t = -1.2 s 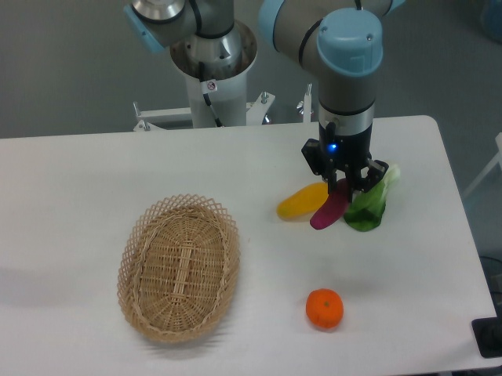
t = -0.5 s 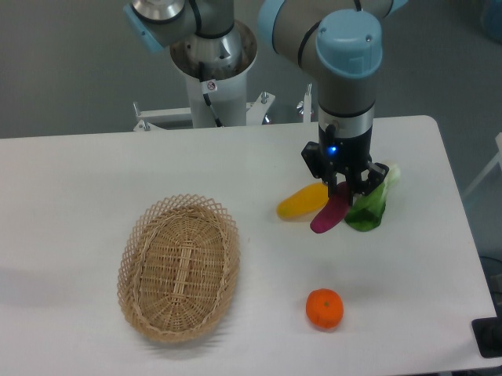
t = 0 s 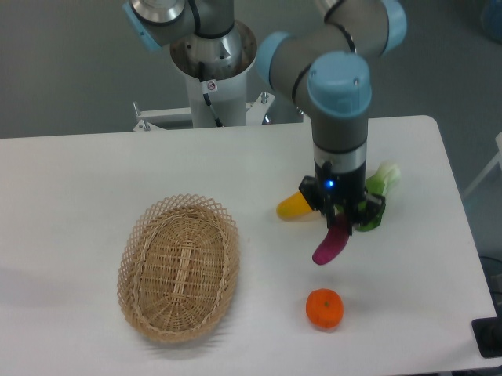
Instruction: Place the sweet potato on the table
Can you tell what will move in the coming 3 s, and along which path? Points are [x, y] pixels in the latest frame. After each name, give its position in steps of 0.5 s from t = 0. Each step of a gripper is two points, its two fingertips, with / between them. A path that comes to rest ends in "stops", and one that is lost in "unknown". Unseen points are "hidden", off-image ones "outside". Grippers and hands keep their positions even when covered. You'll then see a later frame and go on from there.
purple sweet potato: [333, 243] [316, 254] [300, 265] stops
gripper: [346, 231]/[336, 229] [342, 252]/[334, 248] [312, 258]/[305, 254] [314, 261]/[296, 250] [339, 264]/[300, 244] [380, 233]/[332, 215] [394, 167]/[351, 142]

